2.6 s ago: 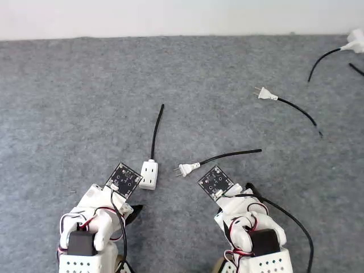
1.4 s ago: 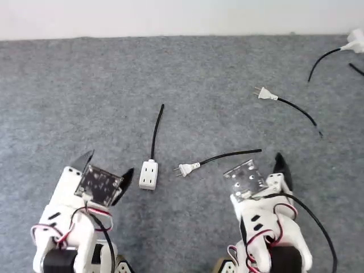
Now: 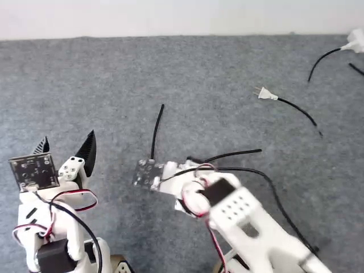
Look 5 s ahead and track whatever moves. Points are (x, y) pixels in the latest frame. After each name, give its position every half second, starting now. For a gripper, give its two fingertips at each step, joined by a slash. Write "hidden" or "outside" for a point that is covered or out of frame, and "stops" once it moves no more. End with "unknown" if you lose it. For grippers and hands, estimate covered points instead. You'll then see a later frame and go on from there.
left gripper: (47, 136)/(93, 130) (47, 136)/(94, 130) (47, 134)/(94, 129) (48, 135)/(95, 130) (49, 135)/(95, 131) (50, 136)/(96, 132) (50, 136)/(96, 132) (49, 136)/(96, 133) (50, 136)/(96, 133) (50, 137)/(97, 133) (62, 134)/(109, 134)
right gripper: (179, 185)/(188, 158) (187, 182)/(192, 157) (191, 175)/(193, 154) (192, 173)/(193, 154) (193, 171)/(193, 154) (193, 170)/(193, 156) (194, 170)/(194, 159) (195, 170)/(195, 163) (197, 170)/(196, 164) (196, 167)/(195, 162) (192, 159)/(192, 154)

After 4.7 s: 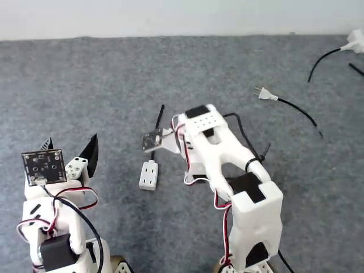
white plug with black cord: hidden hidden hidden (199, 133) (191, 138) hidden hidden hidden (190, 155) (170, 154) (160, 150)
left gripper: (51, 137)/(97, 133) (70, 132)/(117, 135) (90, 126)/(138, 137) (107, 125)/(156, 142) (119, 130)/(168, 150) (115, 123)/(160, 148) (117, 128)/(161, 154) (89, 131)/(135, 144) (19, 130)/(67, 120) (5, 129)/(48, 113) (0, 126)/(34, 108)
right gripper: (196, 166)/(195, 161) (190, 155)/(189, 149) (183, 143)/(184, 138) (176, 139)/(177, 133) (167, 144)/(169, 138) (169, 167)/(171, 162) (171, 170)/(173, 164) (171, 170)/(172, 164) (165, 168)/(162, 163) (156, 171)/(153, 167) (152, 168)/(148, 164)

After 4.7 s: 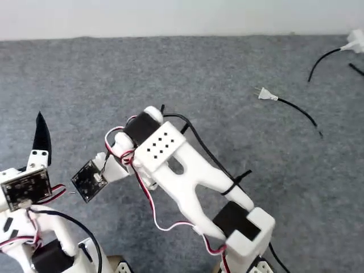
white plug with black cord: (163, 154) (158, 147) (159, 146) (161, 144) (161, 146) (160, 148) (160, 148) (162, 143) (167, 125) hidden hidden
left gripper: (0, 129)/(40, 111) (0, 125)/(30, 106) (0, 124)/(23, 103) (0, 125)/(22, 103) (0, 125)/(22, 103) (0, 125)/(22, 103) (0, 125)/(22, 104) (0, 125)/(22, 104) (0, 124)/(23, 105) (0, 120)/(41, 112) (12, 116)/(62, 113)
right gripper: (153, 172)/(149, 169) (151, 165)/(147, 162) (152, 164)/(148, 160) (153, 162)/(149, 159) (153, 164)/(149, 161) (152, 166)/(148, 163) (152, 167)/(148, 163) (153, 162)/(149, 158) (148, 144)/(145, 140) (134, 123)/(132, 117) (127, 119)/(127, 113)

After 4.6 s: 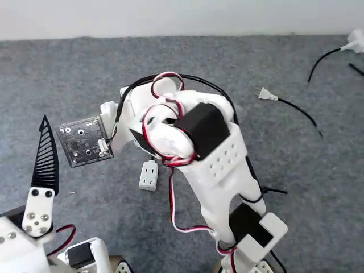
left gripper: (0, 119)/(45, 114) (15, 116)/(67, 112) (30, 112)/(89, 111) (28, 113)/(91, 110) (0, 122)/(63, 110) (0, 138)/(19, 117) (0, 138)/(19, 117) (0, 136)/(24, 117) (0, 137)/(26, 119) stops
right gripper: (131, 118)/(130, 113) (126, 119)/(126, 113) (122, 120)/(123, 114) (125, 128)/(127, 119) (139, 146)/(142, 131) (158, 173)/(162, 151) (159, 194)/(163, 173) (160, 196)/(166, 175) (160, 188)/(167, 169) (163, 184)/(171, 167) (164, 182)/(173, 167)

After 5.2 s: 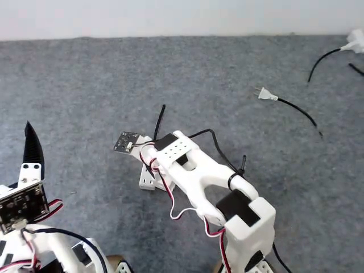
white plug with black cord: hidden (183, 183) (184, 183) (185, 185) (186, 186) (185, 187) (185, 187) (185, 187) (180, 169) (182, 173) hidden
left gripper: (0, 138)/(28, 121) (0, 140)/(30, 122) (0, 143)/(32, 126) (0, 147)/(34, 131) (0, 150)/(36, 135) (0, 151)/(38, 136) (0, 152)/(38, 136) (0, 152)/(39, 138) (2, 148)/(63, 136) (36, 140)/(103, 141) (42, 140)/(112, 144)
right gripper: (165, 181)/(173, 167) (165, 175)/(175, 162) (167, 175)/(176, 164) (169, 176)/(176, 167) (170, 177)/(176, 169) (169, 176)/(173, 171) (169, 176)/(173, 172) (169, 177)/(173, 172) (164, 150)/(168, 146) (156, 153)/(159, 148) (143, 161)/(147, 156)

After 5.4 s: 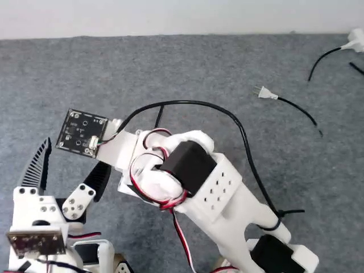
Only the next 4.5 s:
white plug with black cord: hidden hidden hidden hidden (186, 192) (186, 197) (173, 195) (168, 194) (167, 196) (161, 188)
left gripper: (49, 137)/(115, 146) (53, 136)/(117, 144) (69, 135)/(129, 149) (55, 146)/(118, 156) (52, 152)/(117, 159) (47, 152)/(113, 158) (47, 152)/(113, 158) (48, 152)/(113, 159) stops
right gripper: (134, 170)/(137, 165) (134, 176)/(137, 171) (133, 179)/(136, 173) (142, 173)/(145, 168) (159, 176)/(163, 171) (166, 187)/(169, 182) (163, 192)/(164, 187) (157, 191)/(159, 186) (155, 193)/(156, 188) (144, 185)/(146, 180)

